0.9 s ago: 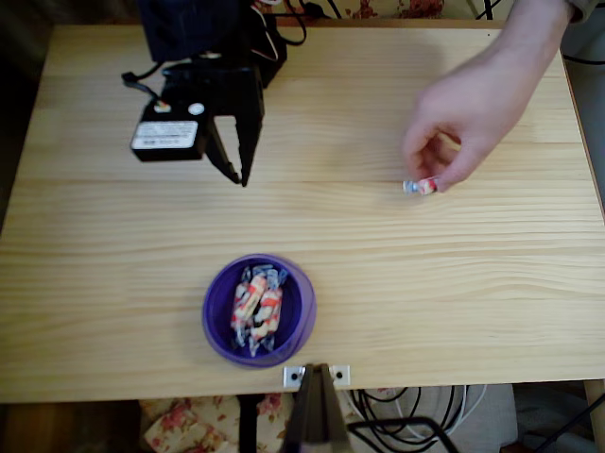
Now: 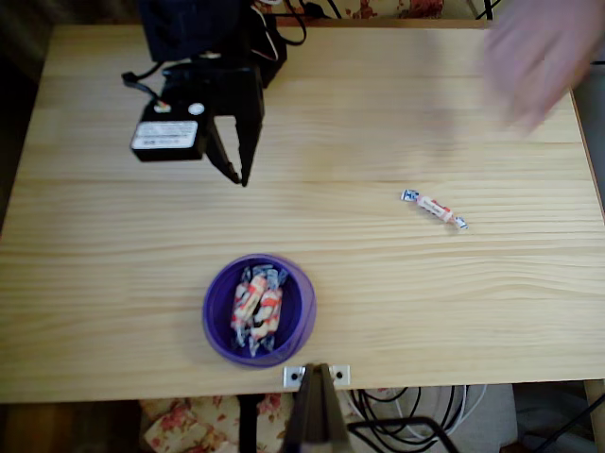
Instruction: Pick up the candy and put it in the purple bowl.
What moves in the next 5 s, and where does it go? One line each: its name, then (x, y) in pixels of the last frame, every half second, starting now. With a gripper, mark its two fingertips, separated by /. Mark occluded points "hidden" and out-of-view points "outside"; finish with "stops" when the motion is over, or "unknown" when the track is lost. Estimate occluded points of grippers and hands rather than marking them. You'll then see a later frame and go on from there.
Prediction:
wrapped pink and white candy: (434, 209) (434, 209) (434, 209) (434, 209) (434, 209) (434, 209) (434, 209) (434, 209) (434, 208) (438, 205) (404, 220)
gripper: (244, 187)/(244, 187) (244, 187)/(244, 187) (241, 188)/(241, 188) (244, 185)/(244, 185) (278, 158)/(278, 158) (387, 158)/(387, 158) (446, 164)/(446, 164) (440, 190)/(439, 192) (435, 197)/(429, 211) (443, 197)/(437, 210) (447, 201)/(443, 208)

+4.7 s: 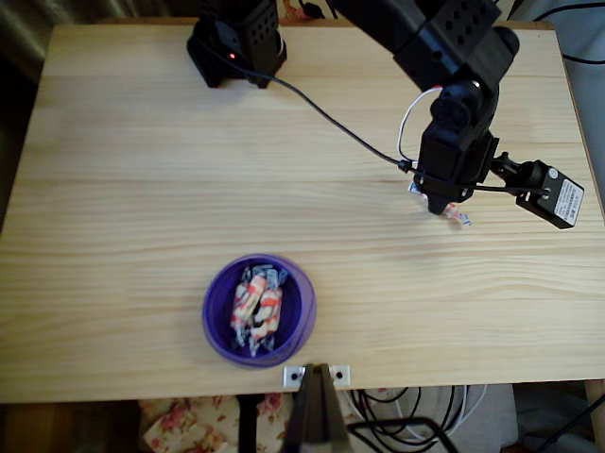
wrapped pink and white candy: (440, 204) (380, 230) (321, 257) (270, 284) (247, 303) (248, 306) (249, 306) (246, 306) stops
gripper: (446, 200)/(439, 213) (447, 203)/(442, 210) (377, 235)/(366, 240) (260, 289)/(248, 289) (260, 306)/(247, 305) (254, 308)/(227, 306) (210, 250)/(201, 250) (211, 200)/(211, 200) (226, 190)/(226, 190) stops

